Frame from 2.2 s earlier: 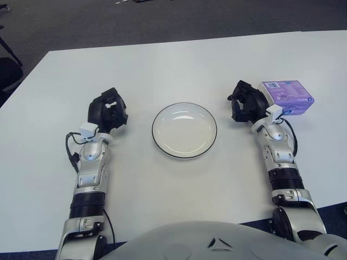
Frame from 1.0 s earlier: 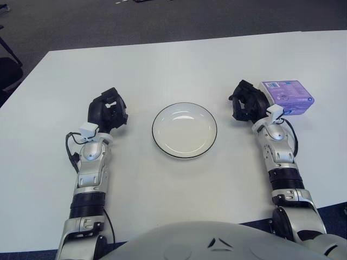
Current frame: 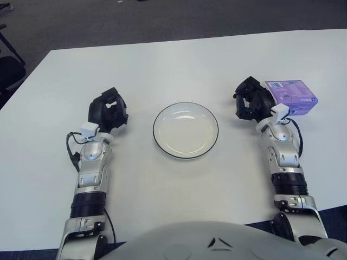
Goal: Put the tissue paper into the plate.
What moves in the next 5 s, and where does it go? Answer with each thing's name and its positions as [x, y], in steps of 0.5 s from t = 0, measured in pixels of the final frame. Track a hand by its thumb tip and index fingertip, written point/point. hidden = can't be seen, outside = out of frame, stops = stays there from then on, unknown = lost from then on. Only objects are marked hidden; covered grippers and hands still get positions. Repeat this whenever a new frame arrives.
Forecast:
hand on the right: [239, 96]/[234, 96] [239, 94]/[237, 89] [241, 90]/[244, 76] [245, 86]/[252, 63] [266, 81]/[270, 48] [279, 80]/[282, 40] [288, 88]/[287, 43] [292, 98]/[286, 52] [293, 104]/[284, 58] [291, 111]/[281, 66] [282, 116]/[272, 76]

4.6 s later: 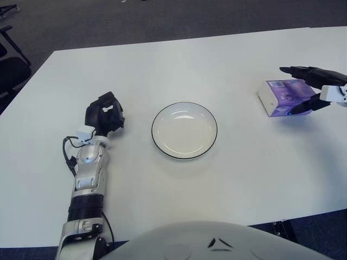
purple tissue pack: [288, 98] [285, 97] [281, 95] [277, 93] [275, 91] [276, 90] [277, 90] [272, 77] [258, 61] [237, 58] [214, 59]
hand on the right: [290, 112]/[280, 68] [280, 116]/[270, 77] [274, 112]/[266, 75] [267, 109]/[261, 72] [264, 106]/[259, 72] [265, 105]/[261, 74] [267, 105]/[263, 75] [261, 94]/[257, 63] [249, 80]/[246, 45] [231, 79]/[224, 43] [212, 81]/[200, 44]

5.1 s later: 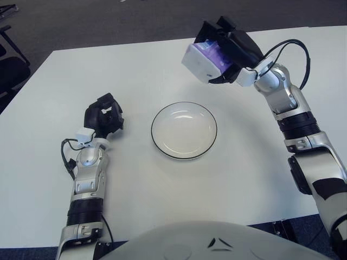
purple tissue pack: [209, 59] [198, 64] [188, 81] [187, 94] [186, 104] [188, 110] [190, 115] [192, 120] [187, 124] stops
hand on the right: [209, 81]/[195, 44] [201, 87]/[182, 51] [196, 103]/[169, 70] [196, 115]/[165, 85] [198, 123]/[165, 96] [200, 128]/[167, 102] [203, 132]/[170, 107] [205, 137]/[172, 113] [204, 140]/[165, 114] [203, 136]/[160, 106] [206, 129]/[160, 95]

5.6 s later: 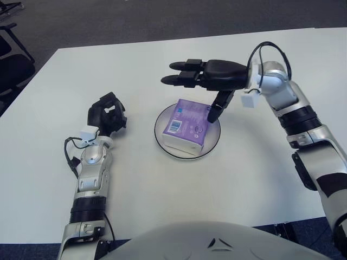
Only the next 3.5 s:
hand on the right: [210, 121]/[161, 81] [221, 98]/[188, 47] [222, 79]/[213, 26] [225, 70]/[229, 30] [235, 65]/[239, 46] [245, 68]/[243, 65] [249, 77]/[244, 80] [249, 83]/[244, 87]

